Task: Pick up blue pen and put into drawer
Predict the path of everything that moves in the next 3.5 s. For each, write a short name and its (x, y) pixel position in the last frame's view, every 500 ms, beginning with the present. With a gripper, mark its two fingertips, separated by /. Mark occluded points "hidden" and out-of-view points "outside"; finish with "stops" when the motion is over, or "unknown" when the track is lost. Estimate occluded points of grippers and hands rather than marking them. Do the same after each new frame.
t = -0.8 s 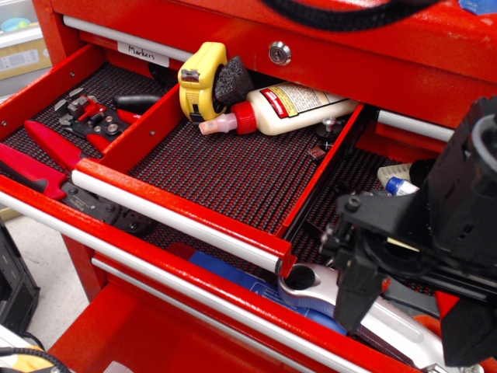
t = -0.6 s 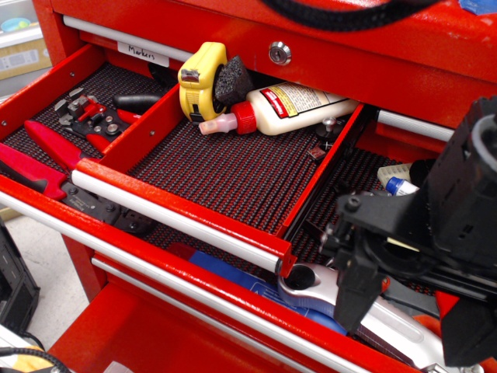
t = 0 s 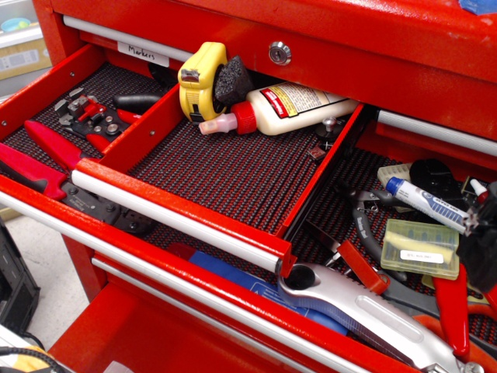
blue and white marker pen: (454, 218) (454, 218) (457, 216) (465, 216) (464, 229) (436, 203) (289, 134) (241, 160)
green translucent plastic case: (420, 249) (420, 249) (420, 249) (416, 249) (395, 245) (381, 248) stops
black-handled cutters: (385, 222) (385, 222) (385, 222) (385, 222) (377, 221) stops
silver ratchet wrench: (371, 321) (371, 321) (371, 321) (371, 321) (361, 320) (356, 320) stops
red bit holder: (362, 267) (362, 267) (362, 267) (362, 267) (358, 270) (349, 276) stops
black crimper with red handles: (454, 256) (454, 256) (454, 256) (454, 256) (447, 258) (442, 257) stops
black robot gripper: (481, 289)/(495, 319) (472, 258)/(495, 272) (465, 242)/(495, 237) (463, 251)/(495, 225) (450, 258)/(479, 241) (418, 215)/(458, 203) (270, 140)/(310, 141) (227, 134)/(277, 141)

